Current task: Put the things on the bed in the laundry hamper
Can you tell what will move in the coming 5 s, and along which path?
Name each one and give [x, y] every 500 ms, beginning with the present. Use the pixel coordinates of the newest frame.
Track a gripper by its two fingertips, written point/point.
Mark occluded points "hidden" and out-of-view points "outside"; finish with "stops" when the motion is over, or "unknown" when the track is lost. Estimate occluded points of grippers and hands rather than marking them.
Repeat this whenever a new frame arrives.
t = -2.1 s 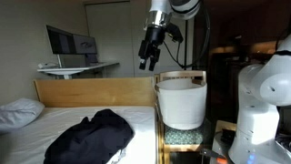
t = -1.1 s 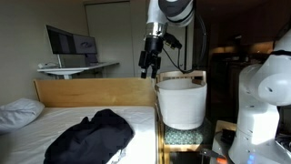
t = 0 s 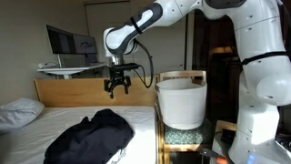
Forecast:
gripper: [127, 94]/[113, 98] [126, 96]/[112, 100] [119, 103]/[105, 109] [113, 112]/[100, 119] [112, 112]/[99, 119] [111, 118]/[99, 125] [119, 133]/[108, 141] [123, 139]/[112, 148] [123, 142]/[115, 148] [120, 146]/[118, 148] [120, 146]/[118, 147]

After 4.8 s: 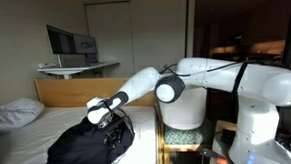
black zip-up jacket: [91, 142] [90, 141] [88, 136] [86, 130] [84, 122] [84, 114] [85, 107] [84, 101] [84, 96] [85, 80] [89, 60]
gripper: [120, 146]/[118, 148] [117, 139]/[115, 140] [110, 117]/[108, 118] [105, 102]/[104, 103] [99, 88]/[96, 89] [93, 71]/[91, 71] [94, 57]/[92, 57] [93, 57]/[91, 57] [87, 50]/[85, 49] [81, 25]/[79, 23] [88, 5]/[86, 3]

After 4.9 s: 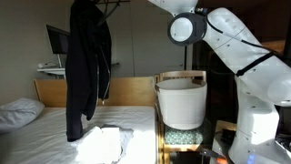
black zip-up jacket: [87, 61] [104, 47] [122, 35] [145, 30] [171, 31] [189, 36] [196, 38] [202, 40] [198, 44] [193, 48] [189, 53]
gripper: [86, 7]/[84, 5] outside outside outside outside outside outside outside outside outside outside

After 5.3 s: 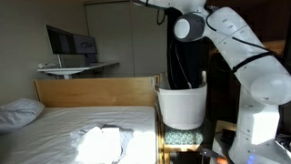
black zip-up jacket: [186, 56] [183, 64] [187, 69] [187, 72] [183, 72] [181, 68] [181, 81] [181, 90] stops
gripper: outside [181, 6]/[181, 5] [187, 9]/[186, 8] [180, 21]/[180, 20] [178, 17]/[178, 16] [178, 12]/[178, 11] [178, 9]/[177, 7] [180, 3]/outside [181, 2]/outside [167, 16]/[160, 13] [150, 36]/[143, 33]

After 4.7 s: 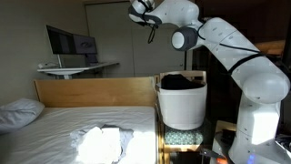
gripper: [158, 27]/[151, 24] [146, 39]/[138, 37] [145, 42]/[137, 41] [132, 69]/[123, 68] [121, 81]/[110, 82] [113, 92]/[101, 96] [113, 94]/[101, 99] [114, 104]/[102, 109] [119, 115]/[107, 120] [115, 118]/[103, 124] [112, 119]/[100, 126]

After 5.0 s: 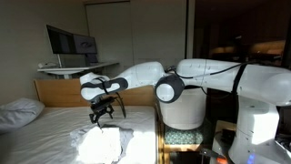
gripper: [112, 119]/[100, 126] [110, 123]/[99, 131] [105, 125]/[94, 133] [108, 127]/[98, 136] [101, 135]/[91, 146] [103, 136]/[92, 146] [83, 132]/[67, 139] [87, 139]/[71, 149] [88, 141]/[73, 150] [88, 151]/[72, 162] [99, 150]/[84, 161]

